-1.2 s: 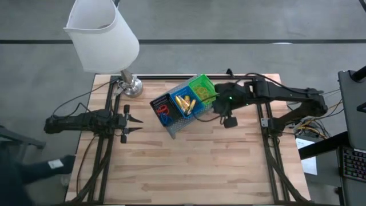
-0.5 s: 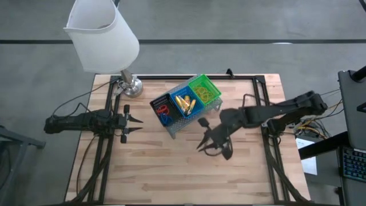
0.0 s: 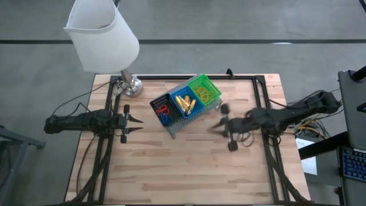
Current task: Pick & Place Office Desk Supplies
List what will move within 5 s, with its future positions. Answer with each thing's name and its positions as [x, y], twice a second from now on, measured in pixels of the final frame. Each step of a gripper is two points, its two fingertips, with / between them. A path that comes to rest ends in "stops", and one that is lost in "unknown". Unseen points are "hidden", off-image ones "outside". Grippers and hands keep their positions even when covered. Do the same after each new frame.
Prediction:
robot's right gripper: [206, 135]/[205, 133] [222, 116]/[222, 115] [230, 110]/[230, 109] [240, 122]/[241, 120] [234, 135]/[233, 133] [233, 134]/[233, 132] [238, 138]/[237, 136] stops

